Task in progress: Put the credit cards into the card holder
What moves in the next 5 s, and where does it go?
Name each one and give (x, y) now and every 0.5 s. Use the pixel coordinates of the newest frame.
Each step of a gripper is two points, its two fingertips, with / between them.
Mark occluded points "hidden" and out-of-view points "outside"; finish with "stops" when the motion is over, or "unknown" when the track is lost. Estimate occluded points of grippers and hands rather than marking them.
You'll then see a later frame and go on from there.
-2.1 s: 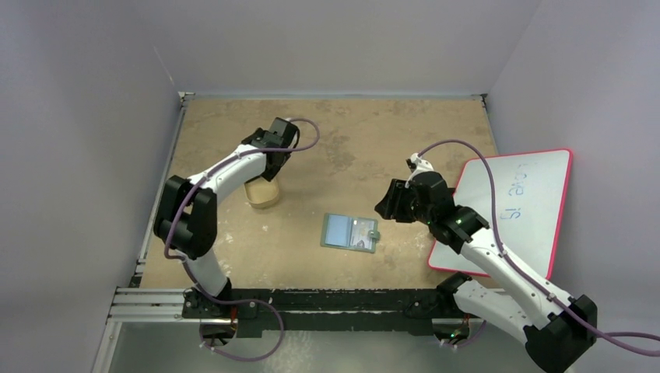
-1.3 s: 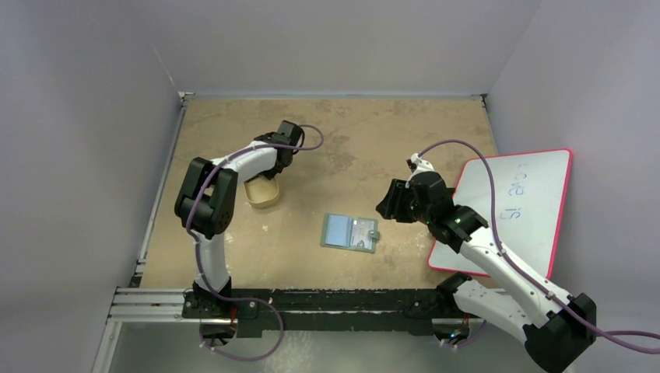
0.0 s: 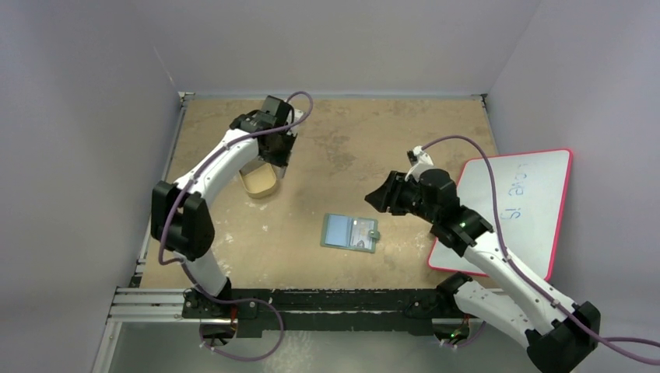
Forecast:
grey card with black stripe: hidden (333, 168) (350, 200) (350, 203) (353, 211) (356, 217) (357, 221) (359, 225) (361, 227) stops
robot's left gripper: (284, 166)/(285, 166) (327, 170)/(328, 170) (343, 199)/(343, 199) (342, 203)/(343, 203) (334, 210)/(340, 211) (315, 214)/(324, 214) (323, 231)/(328, 230) (329, 238)/(331, 238) stops
robot's right gripper: (367, 197)/(377, 197) (360, 186)/(363, 186) (349, 179)/(354, 178) (352, 189)/(356, 188) (356, 199)/(356, 199) (361, 212)/(361, 212) (359, 214)/(359, 214) (364, 218)/(364, 218) stops

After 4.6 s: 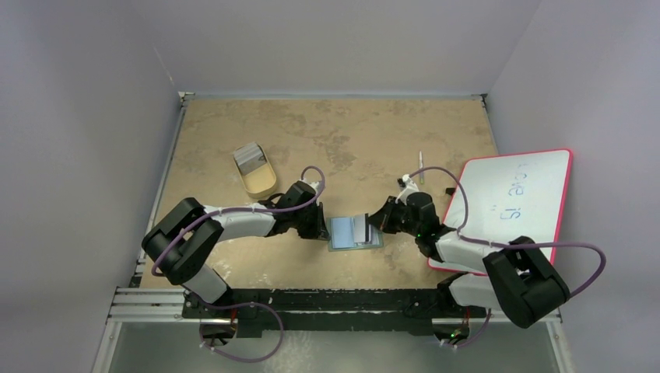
grey card with black stripe: (362, 229) (360, 231) (358, 232) (357, 233) (356, 234) (356, 233) (354, 234) (353, 235) (352, 236) stops
robot's right gripper: (367, 219)/(367, 219) (361, 222)/(361, 222) (360, 222)/(360, 222) (356, 223)/(356, 223) (357, 224)/(357, 224) (359, 222)/(359, 222) (358, 223)/(358, 223) (356, 226)/(358, 229) (357, 219)/(362, 221) (353, 225)/(358, 227) (346, 225)/(351, 226)

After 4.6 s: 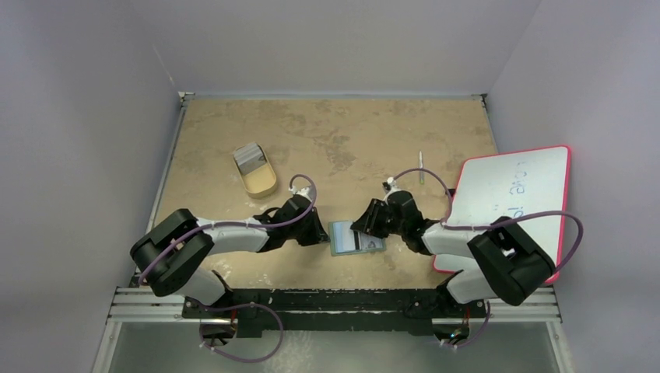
robot's left gripper: (329, 239)/(329, 239) (329, 240)/(329, 240) (326, 237)/(326, 237) (324, 234)/(325, 233) (333, 226)/(340, 224) (332, 230)/(340, 228) (331, 230)/(339, 228) (328, 232)/(336, 230) (330, 231)/(338, 229) (339, 226)/(342, 225) (341, 227)/(343, 226)

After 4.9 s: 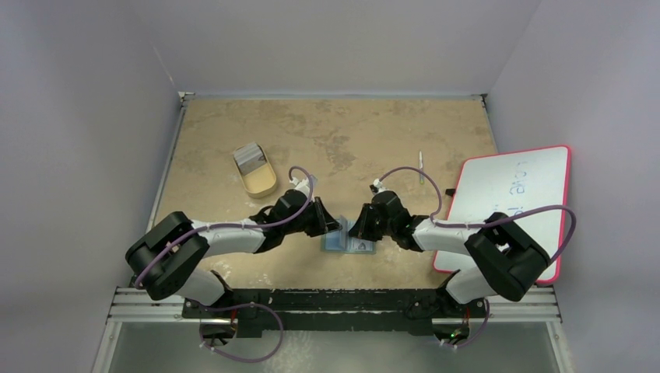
robot's left gripper: (341, 226)/(342, 226) (344, 224)/(345, 224) (335, 230)/(340, 228) (326, 232)/(334, 230) (329, 232)/(337, 230) (335, 228)/(340, 227) (341, 224)/(344, 223) (344, 224)/(347, 223) (352, 225)/(356, 224) (363, 231)/(367, 230) (352, 228)/(357, 227)
robot's right gripper: (349, 234)/(349, 234) (349, 233)/(349, 233) (348, 233)/(349, 234) (348, 233)/(349, 233) (348, 233)/(349, 233) (348, 233)/(349, 234) (348, 233)/(349, 233) (350, 234)/(352, 235) (359, 233)/(363, 234) (378, 225)/(382, 226) (368, 226)/(376, 228)

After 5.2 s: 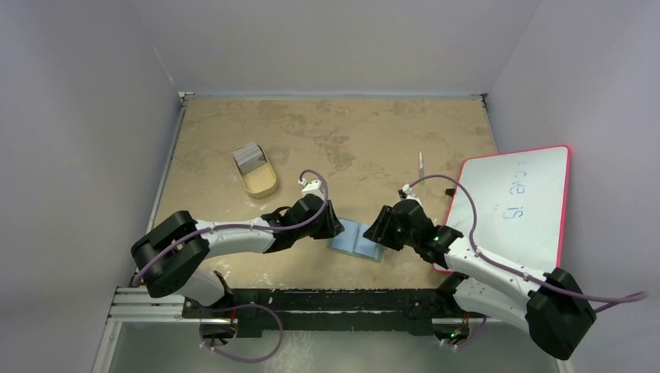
robot's left gripper: (337, 228)/(343, 228) (325, 236)/(330, 236) (329, 239)/(333, 238) (332, 240)/(335, 240) (331, 243)/(334, 242) (323, 226)/(330, 225) (330, 235)/(334, 234) stops
robot's right gripper: (364, 235)/(375, 239) (363, 234)/(374, 239) (364, 233)/(375, 238) (356, 228)/(367, 233) (343, 221)/(351, 225) (359, 226)/(371, 231) (365, 231)/(379, 236) (361, 229)/(375, 234) (351, 229)/(364, 234) (342, 229)/(353, 234) (333, 227)/(341, 230)

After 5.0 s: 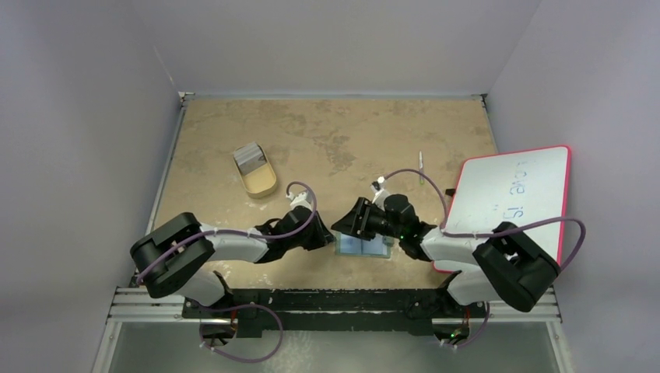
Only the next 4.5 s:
robot's left gripper: (332, 238)/(335, 238) (302, 198)/(312, 196) (237, 159)/(251, 162) (236, 160)/(253, 170) (236, 154)/(254, 167) (237, 154)/(251, 165) (240, 153)/(248, 159) (252, 157)/(253, 157) (279, 149)/(280, 149) (327, 186)/(328, 186)
robot's right gripper: (332, 226)/(340, 229) (339, 204)/(350, 204) (354, 206)/(367, 205) (357, 208)/(370, 208) (356, 209)/(369, 208) (355, 209)/(368, 209) (355, 208)/(369, 208) (354, 209)/(368, 209) (367, 217)/(381, 220) (378, 228)/(392, 233)

